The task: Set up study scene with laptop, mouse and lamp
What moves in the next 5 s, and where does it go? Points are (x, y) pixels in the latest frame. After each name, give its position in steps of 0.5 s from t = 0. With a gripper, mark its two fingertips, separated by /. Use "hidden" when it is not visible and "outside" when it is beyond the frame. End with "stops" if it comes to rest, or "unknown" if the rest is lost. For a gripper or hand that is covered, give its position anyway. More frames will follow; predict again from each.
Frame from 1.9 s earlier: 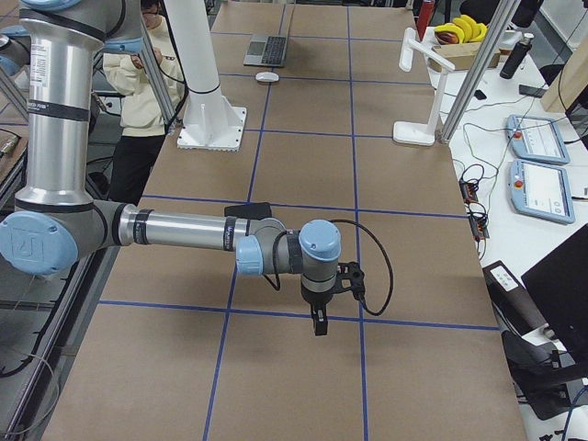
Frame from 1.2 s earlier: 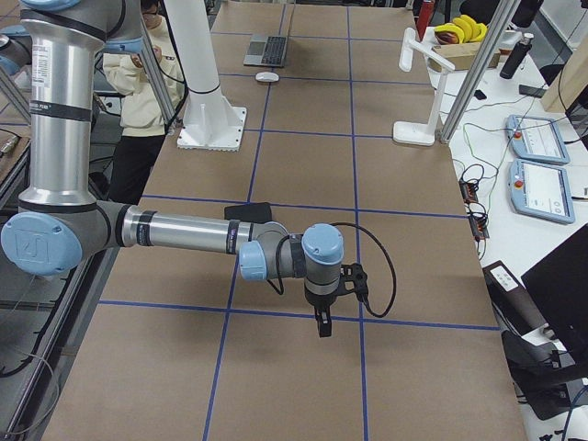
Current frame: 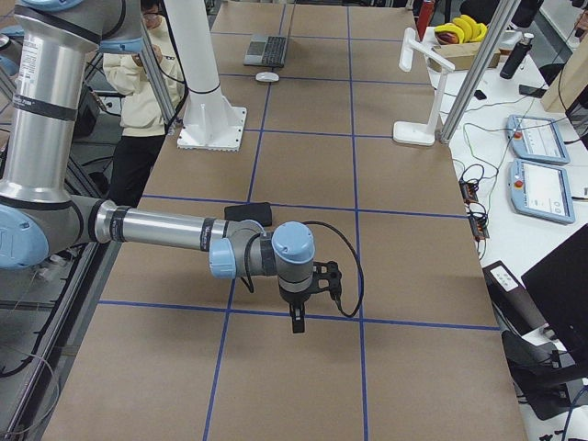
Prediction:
grey laptop: (270, 47) (270, 47) (270, 47) (270, 47) (270, 47) (270, 47) (272, 46) (274, 45) (282, 47) (295, 50) (310, 53)
robot's left gripper: outside/(308, 1) outside/(304, 1) (291, 3)/(306, 6) (287, 12)/(303, 15) (284, 19)/(300, 22) (283, 23)/(297, 25) (288, 26)/(290, 27) (286, 25)/(287, 25) (292, 25)/(293, 25) (310, 23)/(311, 24) (326, 21)/(327, 21)
robot's right gripper: (296, 296)/(298, 328) (294, 286)/(297, 318) (285, 283)/(288, 314) (283, 283)/(286, 314) (281, 282)/(284, 313) (280, 282)/(283, 313) (279, 281)/(282, 312) (276, 283)/(278, 314) (271, 285)/(272, 317) (263, 289)/(264, 321) (256, 293)/(257, 326)

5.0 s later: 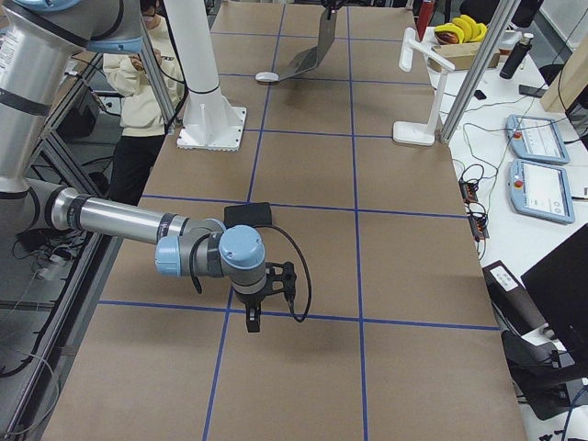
grey laptop: (311, 53) (327, 62) (337, 73) (343, 88) (347, 103) (353, 111) (359, 118) (365, 124) stops
robot's left gripper: (326, 21)/(327, 21) (348, 23)/(350, 23) (362, 33)/(363, 33) (369, 47)/(370, 47) (366, 63)/(367, 63) (361, 77)/(363, 77) (374, 87)/(375, 87) (381, 97)/(383, 96) (381, 100)/(382, 100) (378, 102)/(381, 102) (374, 95)/(387, 92)
robot's right gripper: (256, 293)/(257, 326) (251, 295)/(251, 328) stops

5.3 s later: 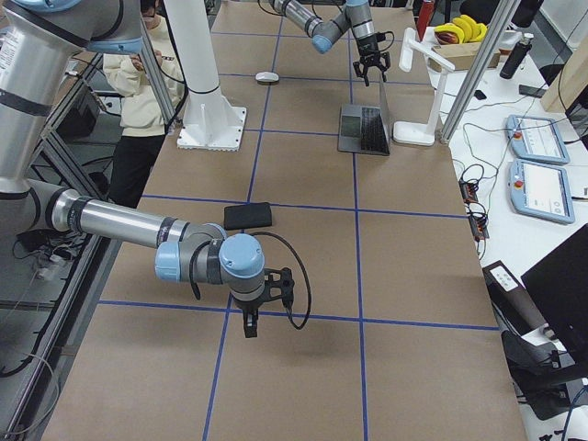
robot's left gripper: (368, 86)/(384, 82) (362, 56)/(377, 51) (361, 32)/(374, 28) (355, 18)/(363, 18) (349, 6)/(353, 9) (340, 2)/(341, 6) stops
robot's right gripper: (253, 297)/(253, 330) (261, 300)/(262, 333) (275, 307)/(275, 340) (281, 295)/(282, 327) (278, 273)/(278, 304) (270, 252)/(273, 280) (257, 232)/(259, 258) (253, 223)/(253, 248) (258, 212)/(258, 236) (259, 205)/(256, 228) (261, 201)/(257, 224)

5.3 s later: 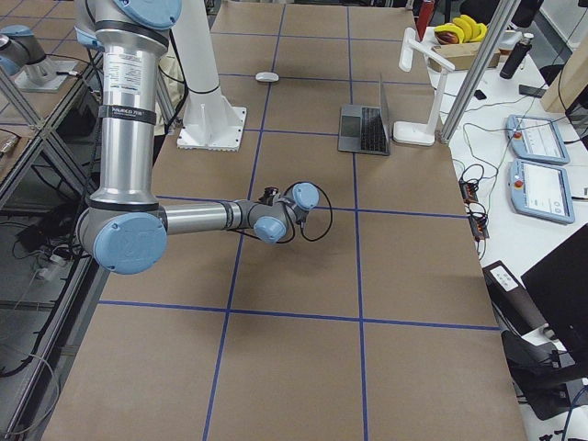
black mouse pad: (248, 216) (248, 216) hidden hidden hidden (288, 183) (314, 165) (338, 149) (343, 148) (345, 149) (345, 165)
robot's right gripper: (260, 202)/(257, 225) (259, 203)/(257, 225) (257, 212)/(256, 219) (257, 213)/(257, 213) (268, 194)/(268, 194) (294, 177)/(294, 177) (323, 158)/(323, 158) (343, 137)/(343, 137) (347, 137)/(347, 137) stops

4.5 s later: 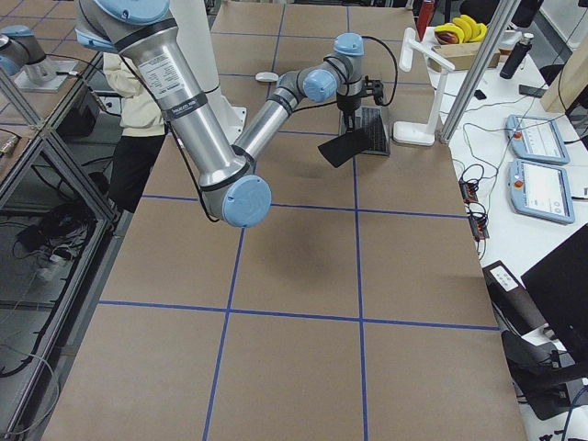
black mouse pad: (345, 148) (345, 164) (345, 178) stops
robot's left gripper: outside/(340, 1) outside/(339, 2) outside/(340, 2) outside/(341, 3) (333, 11)/(335, 16) (318, 25)/(321, 30) (304, 47)/(307, 54) (288, 63)/(290, 71) (275, 70)/(276, 79) (267, 74)/(267, 83) (264, 76)/(264, 83)
robot's right gripper: (348, 136)/(348, 137) (349, 133)/(350, 139) (347, 125)/(350, 141) (342, 137)/(345, 154) (329, 164)/(334, 181) (311, 199)/(320, 217) (300, 220)/(310, 239) (296, 226)/(307, 244) stops

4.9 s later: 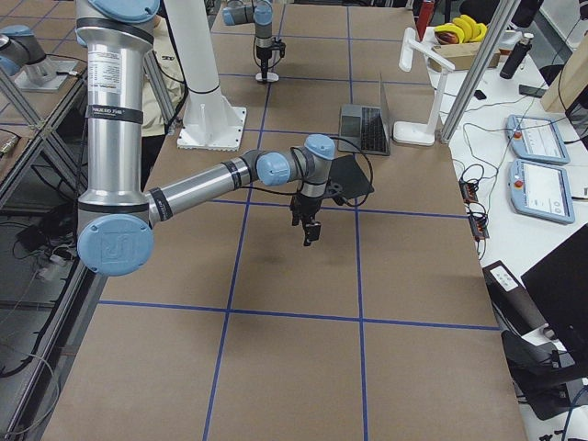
white computer mouse: (266, 77) (270, 74) (275, 72) (289, 83) (303, 97) (317, 123) (325, 140) (330, 151) (334, 161) stops
robot's left gripper: (265, 75)/(264, 84) (264, 73)/(263, 79) (272, 71)/(272, 76) (288, 81)/(288, 86) (299, 97)/(300, 102) (314, 121)/(316, 127) (324, 144)/(327, 150) (330, 148)/(333, 154) (329, 146)/(333, 156) (326, 140)/(328, 150) (316, 112)/(316, 123)
robot's right gripper: (295, 227)/(306, 246) (295, 228)/(307, 247) (298, 232)/(308, 252) (305, 255)/(313, 279) (306, 263)/(314, 290) (311, 260)/(318, 286) (312, 258)/(319, 285) (313, 258)/(320, 285) (315, 258)/(321, 285) (323, 255)/(330, 282) (332, 254)/(339, 281)

